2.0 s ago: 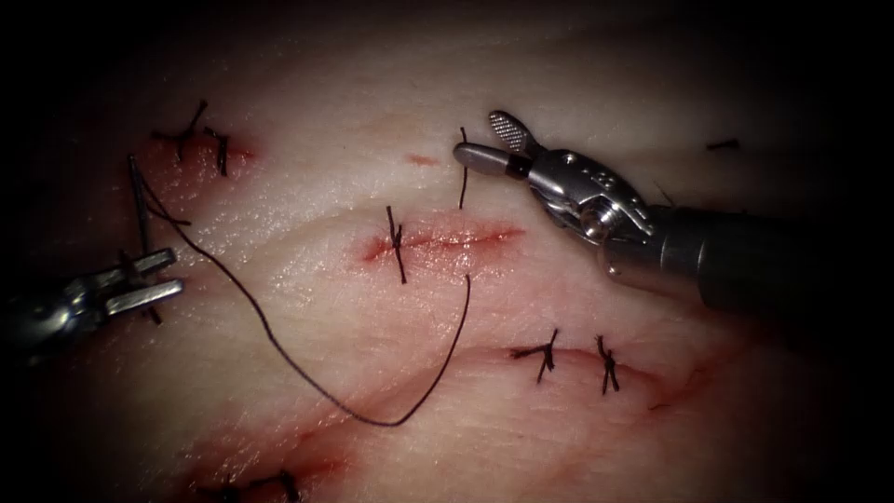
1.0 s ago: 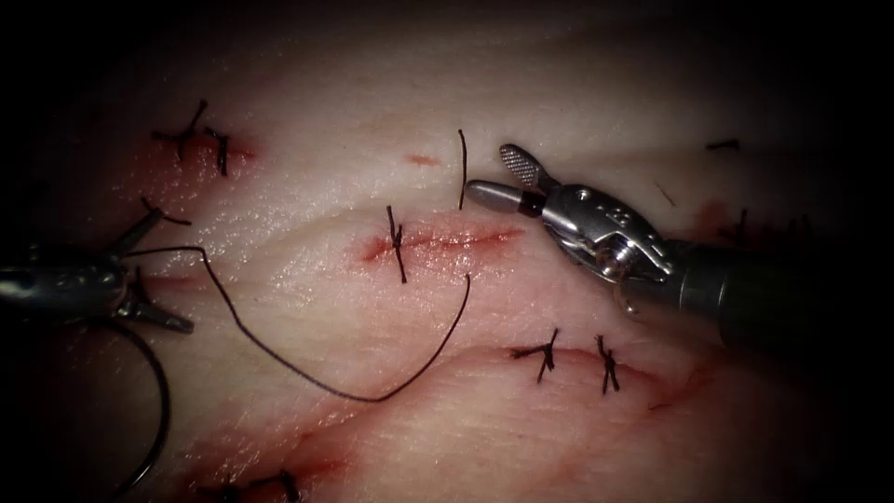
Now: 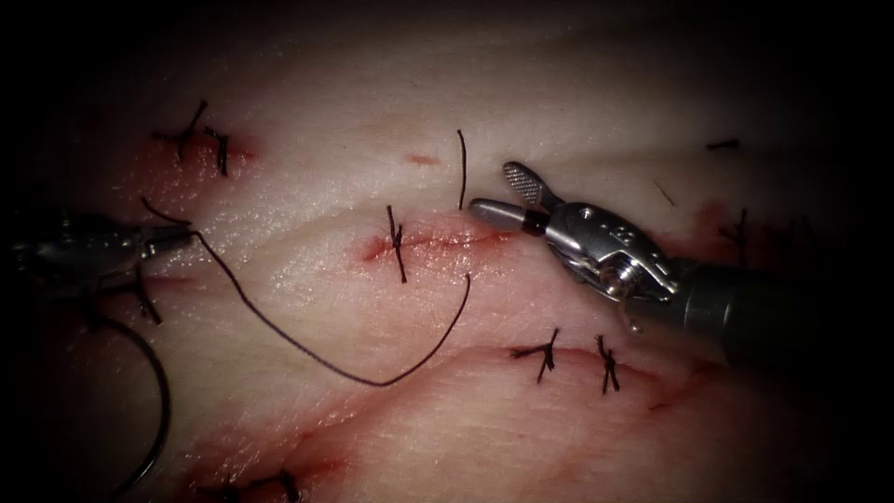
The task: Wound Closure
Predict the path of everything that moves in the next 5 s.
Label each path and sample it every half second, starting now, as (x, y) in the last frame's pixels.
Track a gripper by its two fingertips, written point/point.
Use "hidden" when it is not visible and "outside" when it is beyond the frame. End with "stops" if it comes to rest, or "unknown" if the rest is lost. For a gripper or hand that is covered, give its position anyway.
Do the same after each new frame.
curved suture needle: (151, 402) (166, 396) (207, 369) (225, 369) (220, 381) (193, 404) (199, 393) (248, 357) (279, 330) (280, 327) (271, 359)
black suture thread: (307, 307) (352, 290) (402, 258) (431, 259) (454, 259) (468, 247) (460, 251) (453, 248) (450, 247) (453, 244) (463, 240)
left gripper: (190, 231)/(193, 239) (228, 187)/(232, 200) (318, 158)/(324, 172) (378, 187)/(384, 200) (397, 227)/(402, 237) (398, 282)/(404, 294) (388, 242)/(393, 258) (409, 180)/(413, 196) (427, 166)/(429, 180) (427, 187)/(429, 199) (424, 224)/(425, 238)
right gripper: (471, 207)/(507, 165) (469, 225)/(475, 214) (403, 267)/(406, 257) (372, 281)/(373, 269) (395, 235)/(398, 219) (417, 211)/(445, 151) (408, 245)/(432, 177) (402, 287)/(413, 219) (401, 323)/(396, 252) (405, 329)/(391, 256) (412, 288)/(410, 216)

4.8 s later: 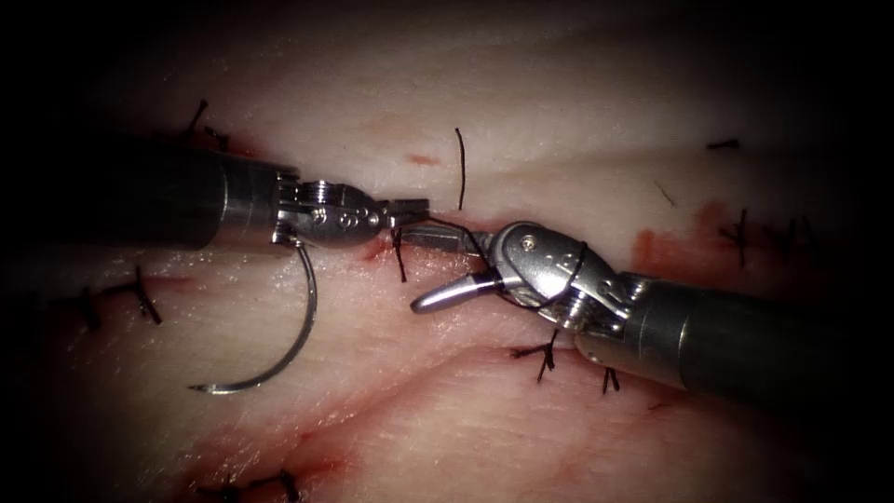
curved suture needle: (278, 335) (261, 394) (267, 408) (264, 408) (262, 407) (264, 400) (292, 381) (298, 373) (299, 370) (286, 386) (279, 256)
black suture thread: (461, 238) (465, 245) (467, 252) (465, 255) (464, 255) (461, 248) (455, 222) (454, 217) (458, 235) (418, 232) (377, 170)
left gripper: (427, 203)/(429, 215) (418, 257)/(419, 271) (433, 292)/(434, 308) (422, 288)/(423, 305) (422, 286)/(424, 302) (427, 259)/(428, 276) (437, 207)/(438, 222) (438, 196)/(439, 210) (430, 215)/(432, 231) (381, 191)/(383, 205) (306, 54)/(307, 67)
right gripper: (412, 307)/(401, 233) (412, 258)/(423, 190) (408, 252)/(430, 186) (406, 253)/(430, 188) (412, 249)/(438, 184) (419, 230)/(457, 175) (427, 193)/(471, 149) (434, 175)/(456, 154) (455, 197)/(465, 189) (446, 221)/(454, 214) (446, 242)/(455, 232)

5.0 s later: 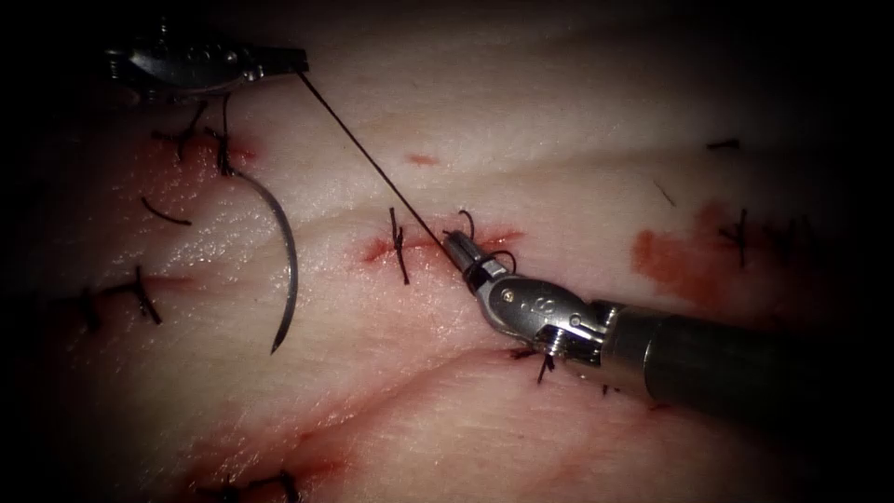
curved suture needle: (279, 256) (250, 154) (235, 101) hidden hidden hidden hidden hidden hidden hidden (254, 80)
black suture thread: (377, 170) (358, 139) (371, 134) (398, 140) (412, 148) (415, 149) (418, 146) (422, 150) (423, 153) (423, 169) (420, 171)
right gripper: (446, 242)/(455, 232) (435, 253)/(445, 244) (435, 238)/(446, 227) (460, 268)/(469, 258) (455, 292)/(463, 282) (446, 294)/(452, 283) (446, 288)/(452, 276) (448, 301)/(454, 289) (450, 310)/(455, 298) (444, 331)/(471, 281) (453, 319)/(481, 269)

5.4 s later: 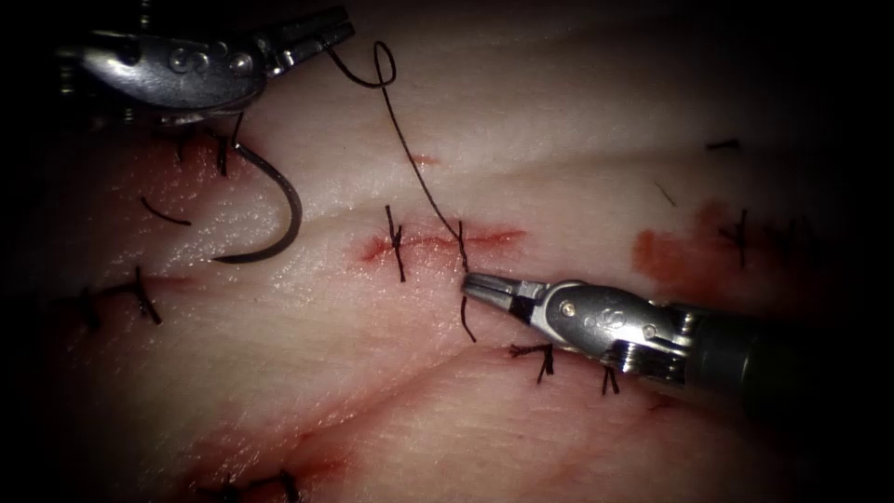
curved suture needle: (277, 210) (293, 291) (285, 288) (276, 286) (271, 285) (270, 284) (269, 284) (248, 317) (224, 404) hidden hidden
black suture thread: (408, 161) (415, 189) (428, 187) (441, 185) (449, 192) (451, 212) (453, 232) (446, 243) (448, 295) (458, 327) (465, 325)
left gripper: (344, 11)/(352, 31) (390, 175)/(394, 194) (390, 163)/(393, 180) (391, 151)/(393, 166) (389, 143)/(391, 157) (385, 141)/(386, 155) (380, 139)/(382, 153) (364, 191)/(367, 206) outside outside outside
right gripper: (464, 288)/(468, 277) (412, 207)/(418, 197) (404, 216)/(406, 204) (396, 225)/(394, 211) (403, 249)/(392, 229) (432, 296)/(406, 263) (461, 342)/(419, 297) (467, 325)/(443, 298) (466, 267)/(459, 255) (464, 222)/(458, 211) (458, 186)/(452, 175)

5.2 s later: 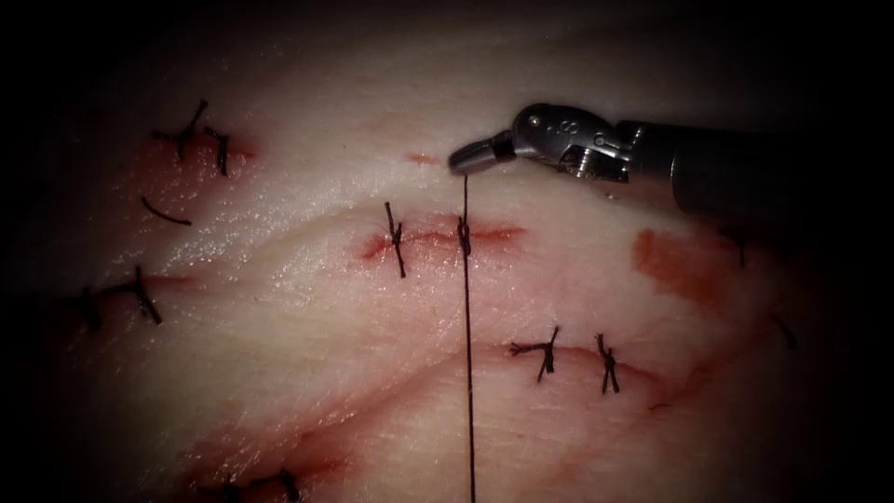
curved suture needle: hidden hidden hidden hidden (274, 327) (289, 263) hidden hidden hidden hidden hidden
black suture thread: (468, 324) (469, 324) (469, 324) (524, 319) (494, 239) (493, 196) (492, 204) (484, 231) (463, 239) (437, 235) (410, 189)
left gripper: outside outside outside outside (370, 228)/(369, 249) (379, 147)/(382, 165) (386, 160)/(391, 174) (388, 236)/(393, 245) (372, 286)/(377, 299) (349, 267)/(353, 280) (319, 146)/(323, 157)
right gripper: (455, 172)/(450, 161) (454, 171)/(449, 153) (453, 171)/(447, 145) (482, 207)/(471, 149) (532, 156)/(534, 137) (504, 182)/(508, 170) (465, 189)/(469, 175) (436, 173)/(443, 156) (453, 161)/(476, 134) (459, 184)/(498, 146) (458, 200)/(483, 175)

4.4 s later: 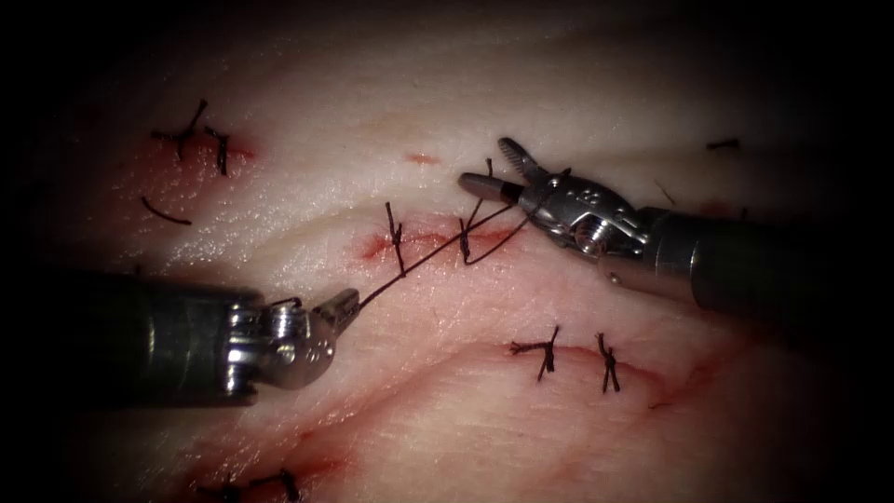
curved suture needle: hidden hidden (219, 168) (189, 84) hidden hidden hidden (207, 39) (229, 45) (229, 42) (235, 50)
black suture thread: (443, 245) (415, 198) (388, 151) (393, 138) (402, 144) (403, 142) (402, 149) (455, 165) (433, 161) stops
left gripper: (355, 291)/(359, 305) (325, 170)/(329, 182) (295, 50)/(300, 59) outside outside outside outside outside outside outside outside
right gripper: (460, 180)/(501, 140) (458, 197)/(486, 169) (457, 214)/(471, 199) (468, 243)/(476, 233) (463, 278)/(472, 268) (459, 273)/(467, 262) (472, 281)/(481, 270) (475, 316)/(511, 271) (446, 272)/(482, 231) (412, 245)/(448, 198) (393, 229)/(427, 182)

